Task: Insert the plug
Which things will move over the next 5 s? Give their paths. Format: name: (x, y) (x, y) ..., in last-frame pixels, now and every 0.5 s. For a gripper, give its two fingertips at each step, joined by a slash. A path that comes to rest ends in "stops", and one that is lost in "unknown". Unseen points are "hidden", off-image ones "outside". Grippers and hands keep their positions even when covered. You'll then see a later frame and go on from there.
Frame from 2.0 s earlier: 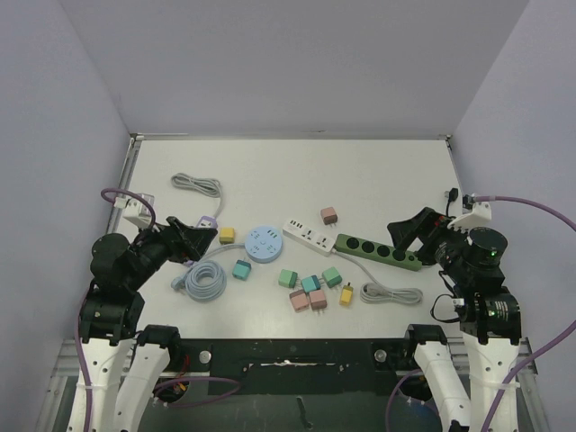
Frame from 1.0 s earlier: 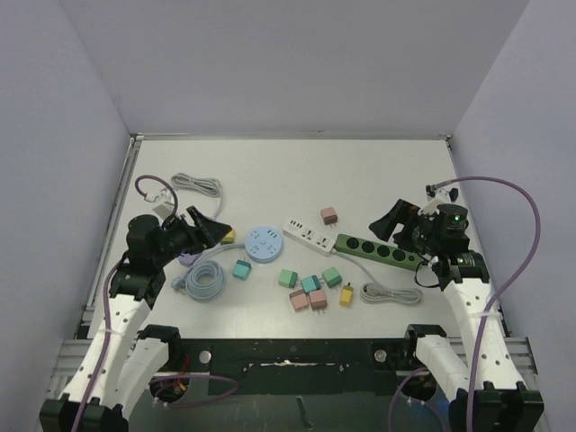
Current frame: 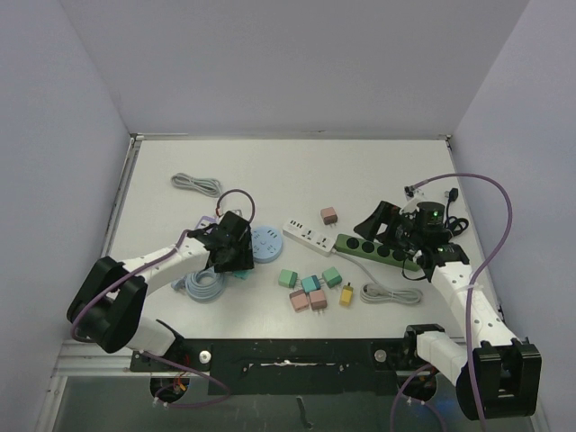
teal plug adapter: (241, 269) (245, 260) (262, 220) (257, 218) (254, 217) (262, 214) (274, 222) hidden hidden hidden (279, 236)
robot's left gripper: (235, 269)/(251, 267) (240, 262)/(251, 260) (259, 218)/(264, 211) (260, 224)/(258, 214) (256, 223)/(253, 212) (250, 228)/(247, 212) (215, 235)/(226, 223) (202, 238)/(220, 232) (206, 247)/(223, 242) (206, 248)/(223, 242) (213, 252)/(227, 243)
robot's right gripper: (355, 229)/(373, 237) (339, 233)/(356, 238) (281, 229)/(299, 222) (254, 222)/(274, 212) (249, 224)/(261, 218) (255, 220)/(261, 217) (275, 228)/(281, 225) (276, 238)/(282, 235) (273, 238)/(279, 235) (270, 244)/(276, 241) (274, 239)/(280, 236)

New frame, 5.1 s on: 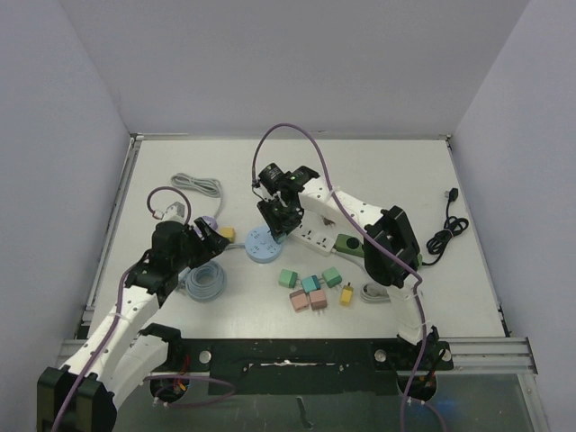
teal plug adapter: (280, 236) (282, 237) (276, 234) (278, 238) (281, 240) (273, 247) (275, 248) (274, 251) stops
robot's left gripper: (214, 249)/(228, 241) (218, 235)/(227, 229) (204, 253)/(215, 247) (209, 255)/(219, 250) (199, 242)/(213, 235) (194, 246)/(210, 240) (193, 249)/(208, 243) (193, 249)/(209, 244) (191, 249)/(207, 243) stops
robot's right gripper: (275, 239)/(281, 236) (279, 238)/(285, 236) (272, 235)/(278, 234) (270, 235)/(277, 237) (275, 240)/(282, 244) (270, 245)/(276, 250) (272, 248)/(277, 253) (270, 250)/(275, 254) (269, 252)/(274, 257) stops

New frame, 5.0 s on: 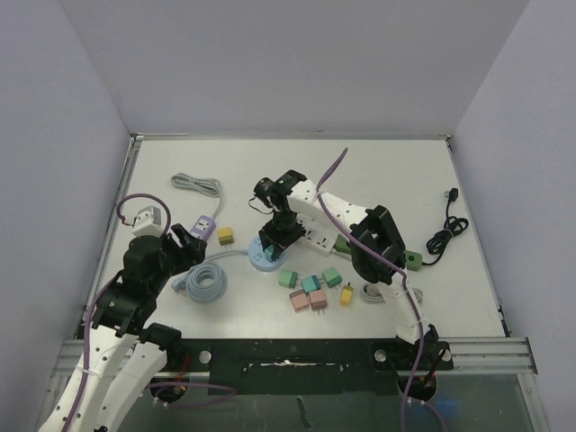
green plug adapter: (288, 278) (288, 278) (288, 278) (288, 278) hidden hidden (265, 251) (264, 253) (260, 241) (252, 222) (256, 218)
robot's left gripper: (188, 249)/(205, 243) (200, 248)/(218, 244) (215, 243)/(231, 239) (219, 246)/(233, 238) (220, 251)/(233, 243) (237, 257)/(247, 249) (254, 254)/(260, 248) (265, 258)/(267, 257) (259, 234)/(262, 235) (252, 218)/(255, 221) (257, 228)/(260, 232)
robot's right gripper: (267, 254)/(272, 260) (279, 234)/(300, 252) (282, 264)/(305, 253) (284, 282)/(295, 266) (286, 282)/(290, 273) (275, 261)/(280, 251) (264, 261)/(267, 250) (260, 263)/(263, 250) (271, 255)/(281, 234) (294, 257)/(305, 239) (302, 252)/(316, 238)

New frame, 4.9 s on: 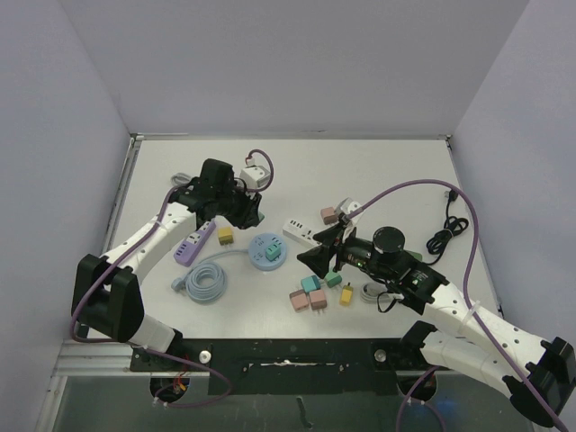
teal plug adapter: (273, 253) (273, 253) (273, 253) (273, 253) (272, 253) (272, 253) (275, 245) stops
green plug adapter: (256, 218) hidden hidden hidden hidden hidden hidden hidden (262, 231) stops
robot's left gripper: (256, 218)/(259, 221) (259, 231)/(262, 235) (258, 238)/(260, 241) (259, 238)/(262, 241) (260, 240)/(263, 243) (261, 241)/(264, 244) (262, 242)/(265, 245) (265, 233)/(268, 236) (253, 221)/(266, 232) (235, 209)/(256, 219) (214, 224)/(238, 229)
robot's right gripper: (299, 254)/(311, 238) (303, 254)/(318, 241) (300, 255)/(314, 243) (299, 255)/(313, 244) (299, 258)/(313, 247) (300, 258)/(314, 248) (305, 254)/(318, 244) (309, 248)/(324, 240) (313, 246)/(328, 238) (314, 250)/(333, 246) (312, 268)/(332, 267)

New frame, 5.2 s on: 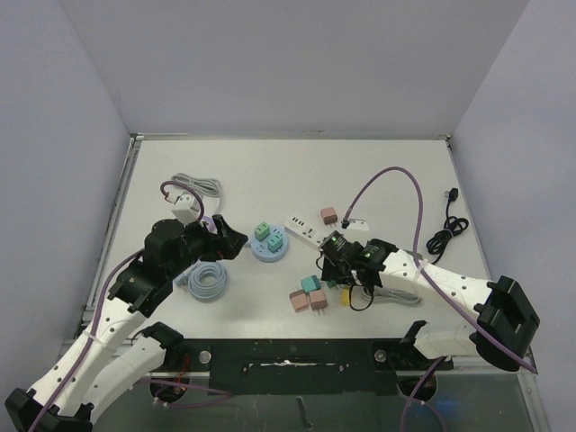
yellow plug adapter: (347, 294) (346, 294) (337, 280) (292, 253) (284, 253) (282, 255) (281, 242) (277, 214) (273, 199) (275, 199) (301, 195)
robot's left gripper: (223, 236)/(246, 237) (238, 245)/(258, 245) (245, 246)/(263, 248) (266, 249)/(275, 253) (273, 244)/(275, 248) (275, 249)/(275, 251) (275, 240)/(275, 241) (266, 209)/(267, 208) (263, 200)/(263, 199) (261, 200)/(261, 198) (235, 224)/(249, 220)
robot's right gripper: (328, 276)/(348, 279) (337, 291)/(350, 295) (335, 283)/(343, 284) (291, 249)/(294, 246) (282, 253)/(281, 249) (280, 254)/(280, 250) (277, 241)/(278, 234) (283, 207)/(286, 203) (269, 202)/(269, 202) (271, 199)/(270, 198) (309, 198)/(315, 196)

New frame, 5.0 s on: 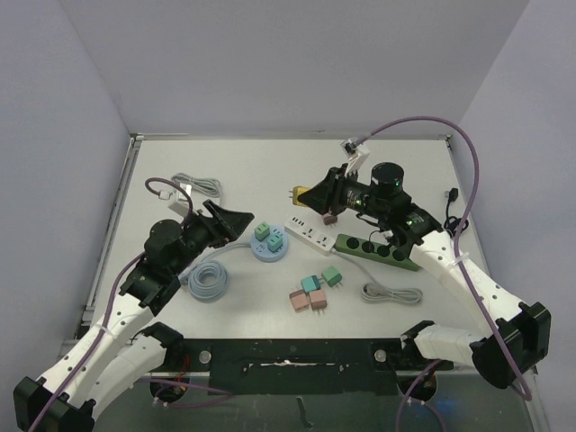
yellow plug adapter: (301, 195) hidden (365, 226) (361, 234) (356, 238) stops
robot's left gripper: (239, 219)/(252, 215) (227, 237)/(245, 237) (230, 246)/(247, 249) stops
robot's right gripper: (301, 196)/(305, 195) (346, 230)/(352, 226) (363, 232)/(366, 226) (352, 235)/(354, 230) stops

